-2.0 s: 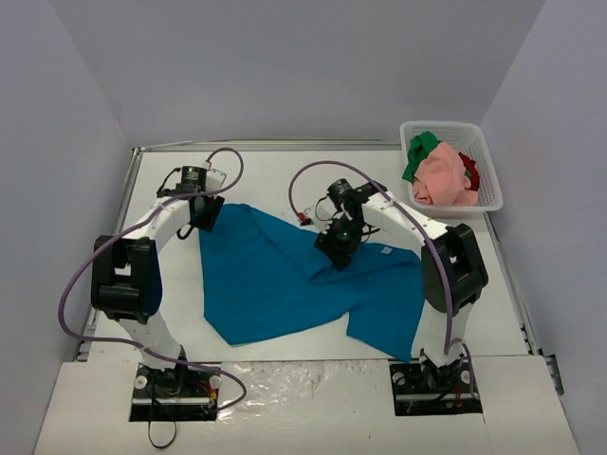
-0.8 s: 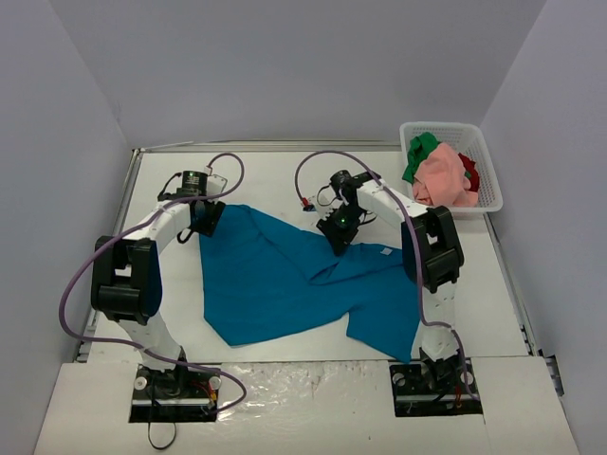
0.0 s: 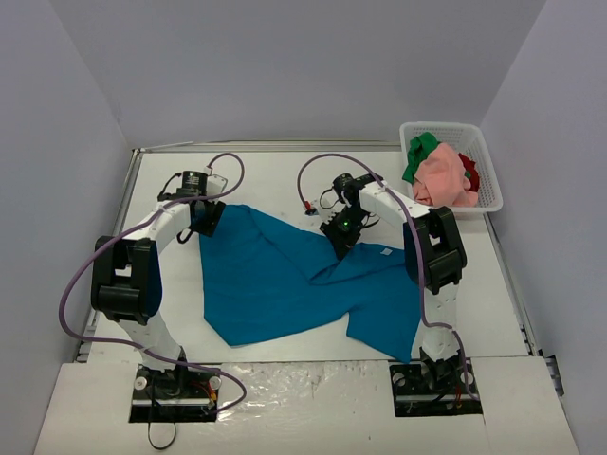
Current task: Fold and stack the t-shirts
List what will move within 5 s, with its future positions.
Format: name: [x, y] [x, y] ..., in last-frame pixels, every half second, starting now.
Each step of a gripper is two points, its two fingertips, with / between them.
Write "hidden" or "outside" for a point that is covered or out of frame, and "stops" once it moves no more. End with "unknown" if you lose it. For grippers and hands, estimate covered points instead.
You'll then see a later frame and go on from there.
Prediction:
teal t-shirt: [302, 282] [303, 280] [305, 271] [309, 267] [311, 264] [314, 261] [314, 260] [311, 258] [308, 248] [307, 239] [307, 236]
robot's left gripper: [189, 226]/[205, 232] [190, 229]/[206, 235] [184, 229]/[201, 235] [176, 229]/[192, 235] [175, 230]/[191, 235] [197, 222]/[199, 223] [220, 226]/[220, 226] [216, 224]/[216, 224] [214, 203]/[214, 203] [220, 188]/[220, 188] [219, 178]/[221, 179]
robot's right gripper: [339, 260]/[339, 260] [346, 224]/[346, 224] [358, 182]/[358, 182] [357, 149]/[357, 149] [340, 192]/[357, 173] [378, 174]/[378, 174] [366, 190]/[366, 190] [363, 197]/[363, 197] [369, 187]/[369, 187] [368, 176]/[368, 176] [361, 171]/[364, 170]

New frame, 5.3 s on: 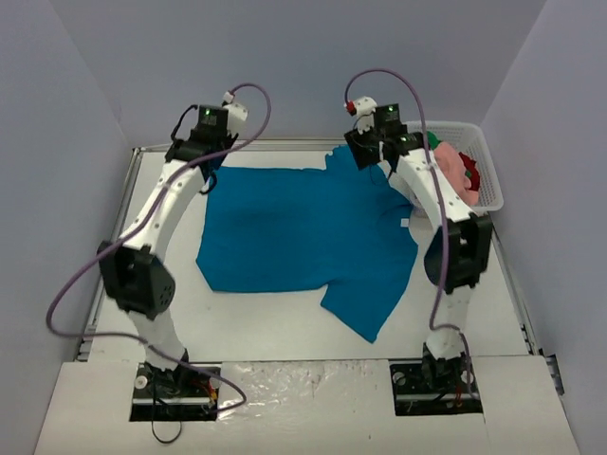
robot's left gripper: [197, 149]/[208, 155] [192, 252]/[206, 267] [200, 278]/[212, 293] [208, 281]/[216, 294] [208, 278]/[213, 286] [207, 264]/[209, 267] [206, 263]/[208, 267] [213, 265]/[214, 270] [204, 286]/[207, 299] [191, 282]/[195, 299] [192, 281]/[196, 296]
robot's right gripper: [358, 161]/[372, 153] [378, 246]/[395, 231] [389, 243]/[408, 230] [390, 244]/[408, 232] stops

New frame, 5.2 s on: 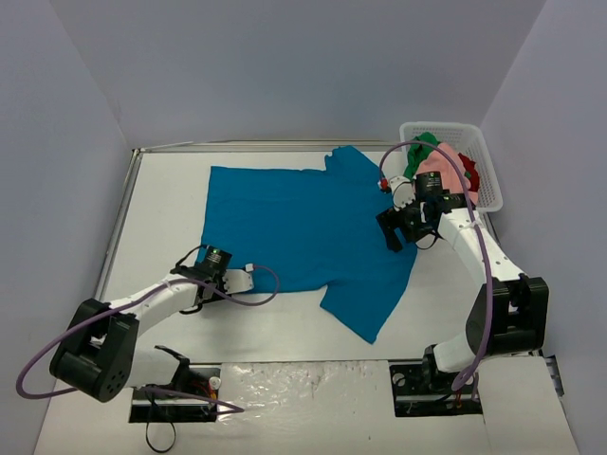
robot's left gripper: [191, 280]/[195, 292] [194, 289]/[194, 289] [197, 271]/[197, 271] [186, 264]/[186, 264] [183, 262]/[183, 262] [184, 262]/[184, 262] [185, 263]/[185, 263] [187, 262]/[187, 262] stops
robot's right gripper: [390, 247]/[410, 234] [390, 248]/[410, 235] [372, 290]/[382, 271] [374, 322]/[376, 306] [360, 340]/[360, 323] [349, 349]/[349, 332] [346, 338]/[346, 332] [347, 341]/[347, 332] [347, 339]/[347, 335] [350, 335]/[350, 335] [357, 298]/[357, 298]

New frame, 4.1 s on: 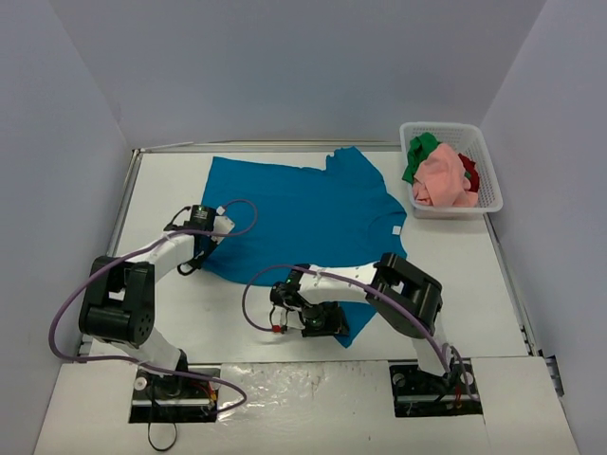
teal t-shirt: [306, 233] [306, 231] [305, 229] [304, 225] [303, 225] [303, 224] stops
robot's left gripper: [187, 262]/[187, 262] [187, 262]/[187, 262] [190, 261]/[190, 261] [185, 266]/[185, 266] [182, 282]/[182, 282] [182, 277]/[182, 277] [183, 264]/[183, 264] [187, 258]/[187, 258] [189, 258]/[189, 258] [184, 248]/[194, 259] [175, 237]/[188, 248]
robot's right gripper: [348, 336]/[348, 335] [350, 335]/[350, 335] [360, 297]/[360, 297] [383, 279]/[383, 279] [391, 257]/[391, 257] [386, 245]/[386, 245] [375, 228]/[375, 228] [370, 218]/[370, 218] [365, 217]/[365, 217] [358, 219]/[368, 205] [370, 227]/[370, 227]

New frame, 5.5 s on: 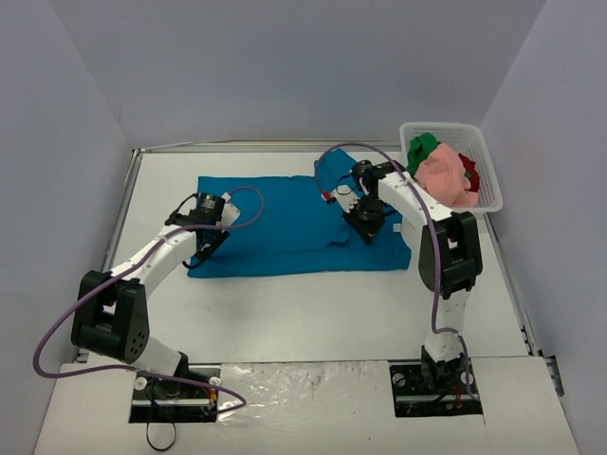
teal t-shirt: [302, 220] [302, 220] [302, 220] [302, 220] [302, 220] [302, 220] [302, 220] [302, 220] [304, 224] [304, 241] [305, 259]
robot's left gripper: [180, 241]/[194, 252] [181, 246]/[195, 256] [181, 249]/[194, 259] [185, 265]/[197, 277] [187, 270]/[194, 278] [191, 274]/[191, 274] [191, 276]/[191, 276] [190, 277]/[190, 277] [179, 255]/[179, 255] [168, 277]/[168, 277] [169, 296]/[171, 301]
robot's right gripper: [366, 245]/[366, 245] [350, 246]/[350, 246] [341, 229]/[341, 229] [359, 241]/[365, 232] [373, 257]/[380, 248] [390, 269]/[401, 257] [394, 279]/[404, 268] [405, 274]/[405, 274] [410, 255]/[410, 255] [419, 268]/[419, 268] [421, 298]/[430, 284]

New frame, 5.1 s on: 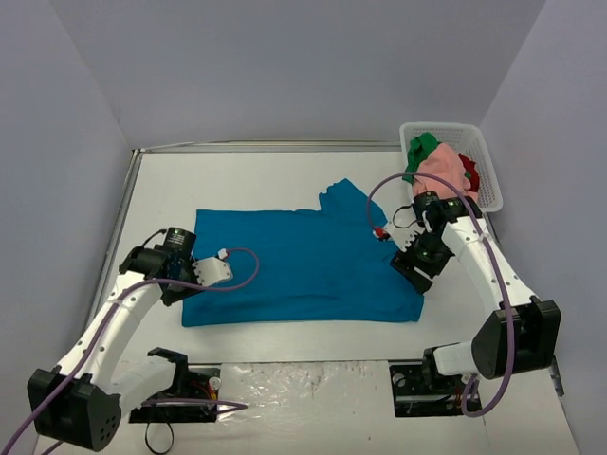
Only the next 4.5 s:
robot's left gripper: [171, 289]/[174, 295] [179, 229]/[184, 232] [189, 209]/[196, 211] [199, 219]/[206, 220] [198, 214]/[205, 216] [206, 213]/[206, 213] [206, 215]/[206, 215] [204, 219]/[204, 219] stops
robot's right gripper: [420, 292]/[430, 277] [386, 215]/[396, 206] [363, 197]/[373, 191] [366, 202]/[375, 197] [365, 204]/[375, 199] [364, 199]/[374, 194] [358, 185]/[368, 182] [348, 184]/[356, 181] [338, 184]/[343, 182] [344, 181]/[345, 181]

